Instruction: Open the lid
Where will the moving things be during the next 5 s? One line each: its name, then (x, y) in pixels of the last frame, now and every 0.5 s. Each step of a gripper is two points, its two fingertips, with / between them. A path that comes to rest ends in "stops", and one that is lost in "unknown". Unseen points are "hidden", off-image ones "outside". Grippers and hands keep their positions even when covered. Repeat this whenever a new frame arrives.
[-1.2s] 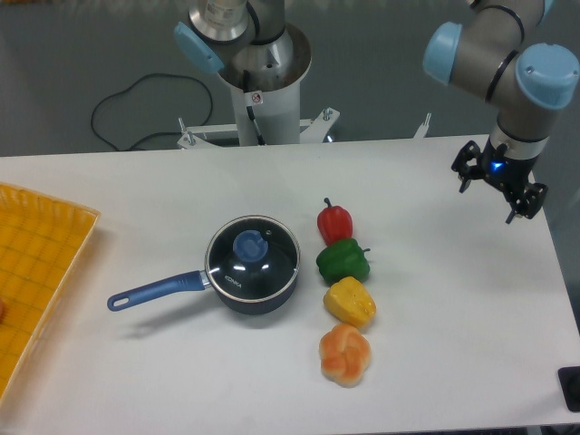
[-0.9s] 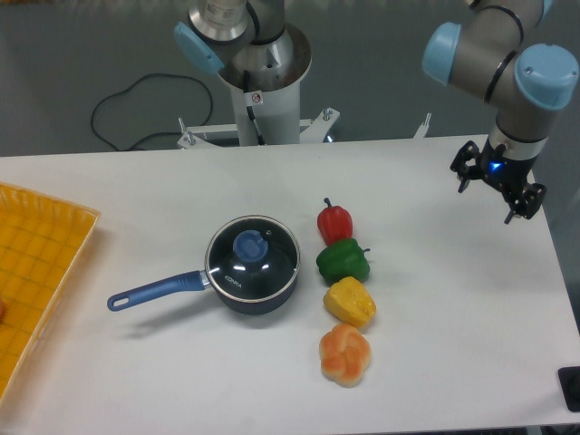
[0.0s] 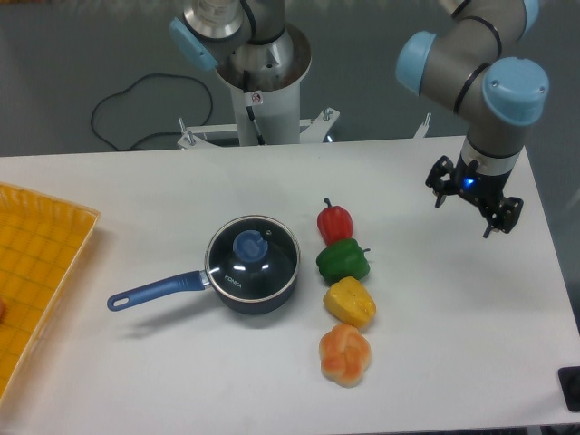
gripper: (486, 234)/(440, 207) (464, 202)/(426, 171) (400, 224)/(364, 192) (346, 229)/(314, 195) (308, 229)/(277, 196) (289, 243)/(260, 209) (284, 245)/(254, 212) (277, 258)/(246, 225) (272, 259)/(242, 225) (267, 260)/(238, 226) (267, 261)/(239, 228)

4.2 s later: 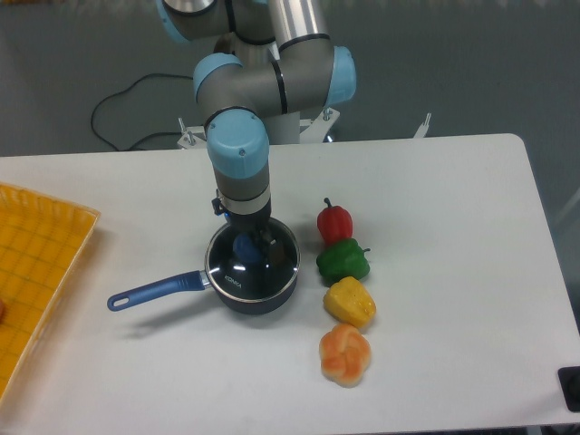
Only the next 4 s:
glass pot lid with blue knob: (253, 258) (253, 258) (253, 258) (253, 258) (253, 258) (253, 258) (252, 258) (253, 258) (268, 249)
gripper: (267, 260)/(238, 226) (267, 260)/(238, 226) (267, 262)/(238, 229) (263, 267)/(235, 235) (259, 266)/(233, 235) (264, 265)/(238, 233) (263, 263)/(242, 236) (262, 261)/(244, 239) (274, 254)/(255, 232)

